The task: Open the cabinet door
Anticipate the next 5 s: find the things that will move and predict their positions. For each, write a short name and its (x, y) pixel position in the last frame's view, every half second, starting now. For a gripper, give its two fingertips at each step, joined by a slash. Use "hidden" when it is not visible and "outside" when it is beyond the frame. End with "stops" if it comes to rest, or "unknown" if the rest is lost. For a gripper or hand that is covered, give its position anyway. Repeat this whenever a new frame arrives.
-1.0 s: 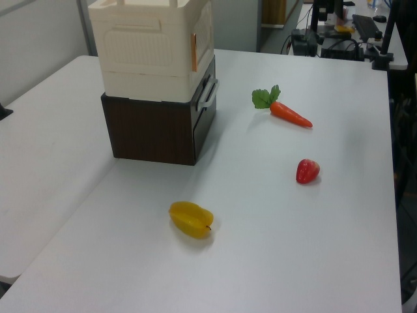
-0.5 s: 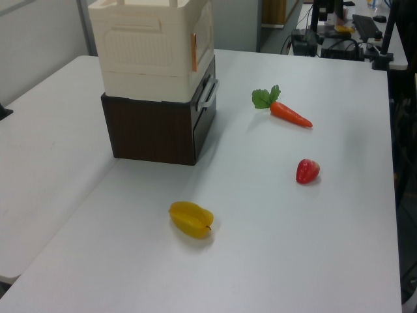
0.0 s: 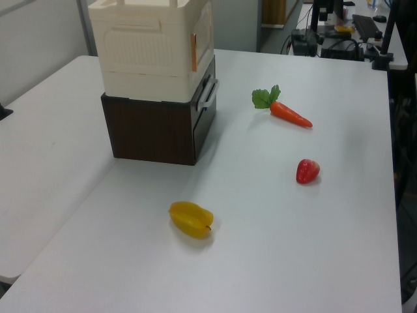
cream cabinet door with orange handle: (202, 39) (202, 39) (202, 39) (202, 39) (202, 39) (202, 39) (202, 39) (202, 39) (202, 39) (203, 39) (211, 39)
gripper: (331, 13)/(325, 21) (332, 13)/(326, 21) (328, 11)/(322, 16) (294, 14)/(291, 16) (251, 24)/(246, 28) (225, 31)/(222, 35) (209, 43)/(206, 48) (197, 53)/(192, 59) (196, 53)/(195, 55) (197, 53)/(196, 55) (216, 53)/(215, 55)

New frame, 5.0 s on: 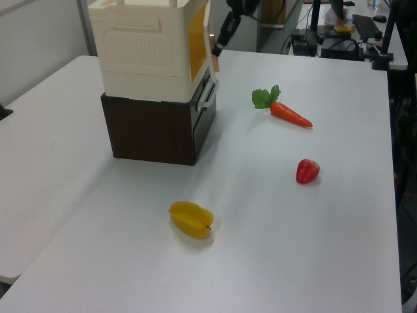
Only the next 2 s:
cream cabinet door with orange handle: (210, 39) (235, 35) (249, 30) (253, 26) (254, 24)
gripper: (215, 53)/(214, 55) (263, 47)/(262, 50) (304, 35)/(299, 43) (323, 27)/(315, 37) (323, 27)/(315, 37)

